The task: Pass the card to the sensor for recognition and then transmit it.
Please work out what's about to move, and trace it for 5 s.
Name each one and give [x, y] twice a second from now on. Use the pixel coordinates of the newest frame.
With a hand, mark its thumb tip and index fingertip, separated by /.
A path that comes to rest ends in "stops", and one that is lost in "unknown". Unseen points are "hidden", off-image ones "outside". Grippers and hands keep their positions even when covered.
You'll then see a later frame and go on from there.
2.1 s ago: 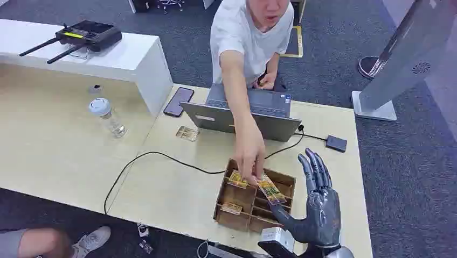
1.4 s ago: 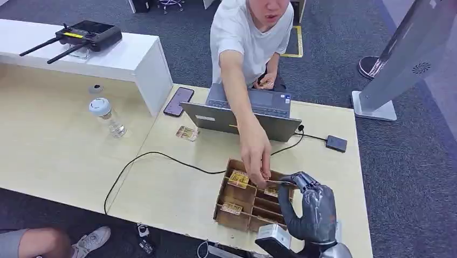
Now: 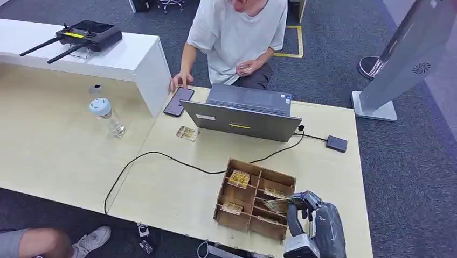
yellow and dark patterned card: [280, 205] [285, 216] [291, 227] [296, 238] [303, 235] [310, 233] [317, 232] [324, 233] [328, 232] stops
stack of yellow cards: [243, 69] [240, 69] [237, 69] [233, 68] [233, 70] [234, 70] stops
robot hand: [292, 206]/[289, 199] [296, 218]/[294, 211] [300, 230]/[299, 223] [304, 242]/[303, 234] [311, 239]/[311, 230] [319, 236]/[319, 228] [326, 234]/[325, 227] [333, 234]/[333, 225] [337, 234]/[336, 225] stops
human hand on the left: [191, 80]/[185, 88] [194, 83]/[184, 88] [198, 86]/[183, 89] [201, 89]/[181, 90] [197, 86]/[177, 90] [196, 87]/[176, 91] [196, 88]/[174, 93] [199, 92]/[184, 93] [199, 91]/[178, 93] [199, 92]/[186, 96] [199, 94]/[174, 96]
human hand on the right: [239, 67]/[237, 73] [235, 66]/[234, 72] [232, 65]/[230, 70] [228, 64]/[226, 69] [228, 66]/[226, 71] [229, 67]/[227, 71] stops

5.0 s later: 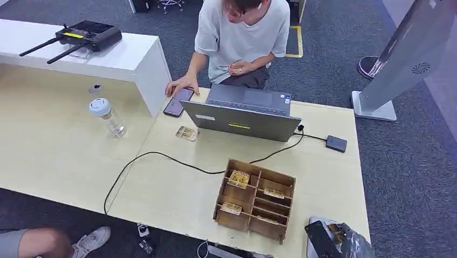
yellow and dark patterned card: [328, 234] [327, 234] [326, 233] [326, 230] [327, 215] [319, 198] [309, 180] [304, 156] [304, 134] [300, 110] [292, 84]
stack of yellow cards: [237, 70] [239, 70] [243, 71] [248, 73] [250, 72] [268, 73] [289, 76] [306, 103] [308, 121] [300, 107] [292, 82]
robot hand: [337, 235]/[336, 227] [335, 236]/[334, 228] [334, 235]/[333, 227] [334, 232]/[333, 224] [335, 217]/[335, 210] [328, 201]/[328, 193] [319, 183]/[318, 175] [313, 158]/[312, 150] [312, 136]/[312, 128] [308, 137]/[316, 120] [301, 149]/[323, 118]
human hand on the right: [232, 67]/[229, 72] [235, 66]/[231, 70] [240, 66]/[235, 66] [245, 68]/[239, 66] [246, 67]/[242, 63] [260, 68]/[252, 64] [277, 69]/[265, 67] [295, 96]/[276, 97] [297, 117]/[278, 120] [292, 102]/[275, 107] [287, 76]/[272, 82]

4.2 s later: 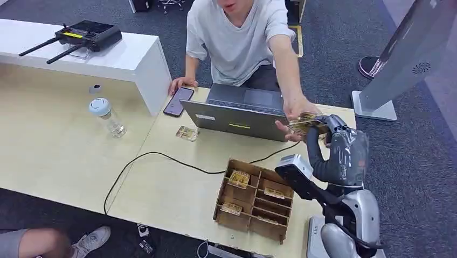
yellow and dark patterned card: [305, 126] [297, 100] [289, 73] [281, 47] [256, 63] [247, 69] [248, 70] [250, 70] stops
stack of yellow cards: [306, 122] [297, 97] [288, 72] [280, 47] [256, 63] [247, 69] [248, 70] [250, 70] stops
robot hand: [313, 130]/[313, 121] [305, 142]/[319, 119] [298, 153]/[325, 117] [291, 165]/[331, 115] [310, 202]/[338, 141] [313, 216]/[334, 153] [305, 227]/[321, 165] [280, 231]/[309, 174] [265, 229]/[298, 179] [262, 226]/[288, 181] [263, 223]/[287, 178]
human hand on the right: [294, 118]/[276, 122] [290, 92]/[274, 97] [285, 65]/[271, 72] [281, 38]/[268, 46] [257, 58]/[251, 57] [247, 64]/[244, 60] [249, 65]/[246, 60] [251, 65]/[247, 61] stops

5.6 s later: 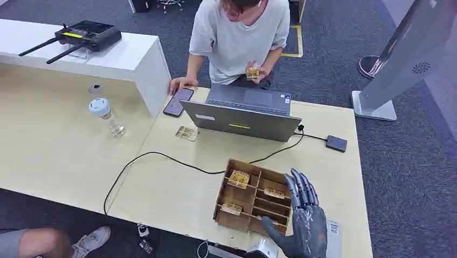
robot hand: [265, 219]/[286, 175] [267, 217]/[286, 174] [268, 215]/[285, 172] [270, 214]/[284, 170] [270, 213]/[283, 170] [269, 213]/[282, 169] [271, 211]/[283, 170] [272, 209]/[281, 174] [272, 208]/[279, 178] [273, 207]/[277, 182] [274, 203]/[277, 185]

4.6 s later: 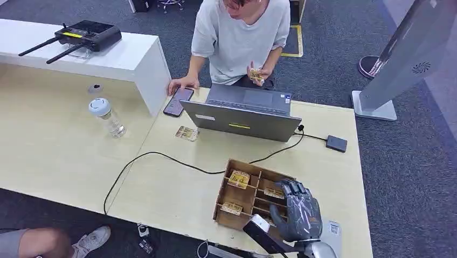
yellow and dark patterned card: [256, 74] [257, 74] [257, 75] [257, 75] [258, 75] [259, 76] [264, 80] [285, 95] [296, 123] [288, 130] [289, 126]
yellow and white patterned card: [274, 194] [274, 193] [274, 193] [274, 192] [277, 189] [283, 178] [284, 171] [282, 160] [278, 148] [283, 140] [286, 131]
stack of yellow cards: [256, 74] [257, 74] [257, 75] [257, 75] [258, 75] [259, 76] [264, 80] [282, 93] [292, 120] [287, 129] [288, 123]
robot hand: [273, 207]/[277, 183] [275, 202]/[277, 185] [276, 198]/[277, 187] [278, 194]/[277, 188] [280, 192]/[280, 185] [286, 183]/[285, 176] [290, 179]/[290, 172] [288, 168]/[288, 161] [285, 154]/[283, 148] [287, 143]/[286, 138] [274, 151]/[293, 118]
human hand on the left: [197, 88]/[181, 90] [196, 88]/[178, 91] [194, 88]/[175, 93] [193, 88]/[172, 94] [193, 87]/[175, 92] [196, 86]/[182, 89] [196, 85]/[184, 90] [196, 85]/[181, 89] stops
human hand on the right: [258, 70]/[248, 67] [258, 70]/[249, 67] [258, 70]/[249, 67] [259, 71]/[249, 67] [259, 71]/[250, 68] [261, 72]/[251, 68] [265, 74]/[254, 71] [282, 85]/[261, 84] [288, 115]/[261, 115] [283, 134]/[264, 123] [283, 127]/[266, 111]

